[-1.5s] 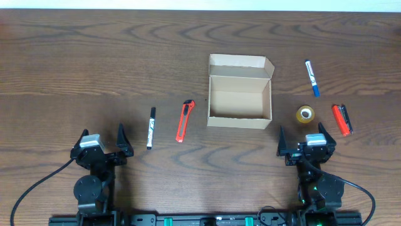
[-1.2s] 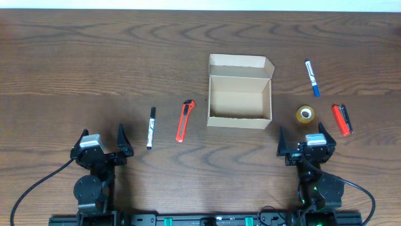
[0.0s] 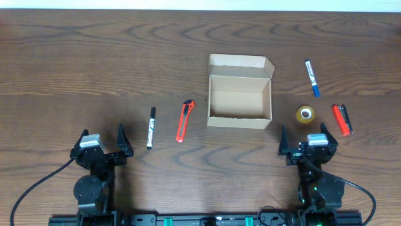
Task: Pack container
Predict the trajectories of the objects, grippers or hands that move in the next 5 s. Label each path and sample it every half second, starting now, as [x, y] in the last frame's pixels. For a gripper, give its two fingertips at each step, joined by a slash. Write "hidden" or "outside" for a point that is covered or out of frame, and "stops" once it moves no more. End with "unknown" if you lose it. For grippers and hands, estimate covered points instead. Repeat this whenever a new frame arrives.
robot's right gripper: [284, 126]/[320, 124] [276, 130]/[309, 125] [293, 132]/[331, 130] [302, 104]/[341, 109] [309, 89]/[345, 96] [284, 94]/[315, 96] [279, 105]/[307, 106] [287, 113]/[315, 118] [280, 112]/[308, 115] [280, 110]/[307, 112] [278, 114]/[305, 116]

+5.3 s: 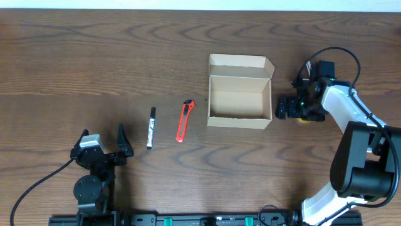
yellow tape roll: [305, 114] [302, 115] [298, 116] [291, 113] [271, 90] [251, 67] [241, 91] [240, 102] [239, 111] [237, 113] [236, 114]
robot's right gripper: [278, 114]/[304, 116] [277, 117]/[303, 118] [289, 118]/[291, 118] [290, 117]/[290, 117] [297, 80]/[297, 80] [245, 69]/[245, 69] [236, 93]/[236, 93] [237, 109]/[237, 109] [230, 111]/[242, 105] [226, 99]/[248, 90] [293, 61]/[331, 58]

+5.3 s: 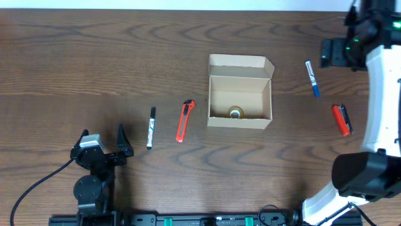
robot's right gripper: [327, 60]/[365, 63] [314, 79]/[346, 83] [305, 85]/[333, 89] [307, 74]/[334, 77] [301, 77]/[327, 81] [300, 77]/[325, 81] [299, 79]/[324, 82] [298, 81]/[323, 84] [302, 81]/[319, 83] [306, 83]/[314, 84] [309, 84]/[309, 84]

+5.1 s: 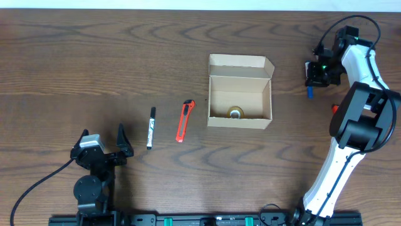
blue-capped white marker: [309, 80] [273, 57] [236, 34] [232, 64] [238, 80] [238, 98] [235, 95] [235, 103] [234, 100] [233, 104] [233, 104]
robot's right gripper: [309, 84]/[309, 84] [300, 41]/[300, 41] [237, 46]/[237, 46] [235, 77]/[235, 77] [241, 86]/[241, 86] [240, 103]/[240, 103] [238, 99]/[238, 99] [237, 108]/[238, 108] [234, 111]/[242, 107] [240, 79]/[269, 67] [332, 59]/[375, 63]

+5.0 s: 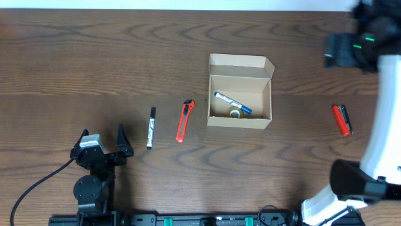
robot's right gripper: [332, 59]/[375, 63] [332, 104]/[368, 115] [329, 109]/[360, 117] [330, 114]/[359, 121] [338, 110]/[368, 116] [330, 115]/[358, 122] [330, 115]/[357, 122] [329, 117]/[356, 123] [328, 118]/[355, 124] [329, 119]/[353, 125] [338, 121]/[343, 122]

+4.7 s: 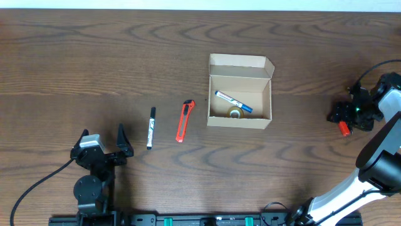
red and black stapler: [342, 120] [341, 120] [314, 97] [281, 68] [255, 64] [242, 98] [237, 110] stops
robot's right gripper: [331, 119]/[351, 124] [340, 121]/[341, 121] [330, 115]/[331, 115] [308, 50]/[309, 50] [236, 75]/[237, 75] [238, 105]/[239, 104] [236, 114]/[241, 111] [231, 111]/[247, 103] [253, 61]/[285, 49] [370, 46]/outside [389, 54]/outside

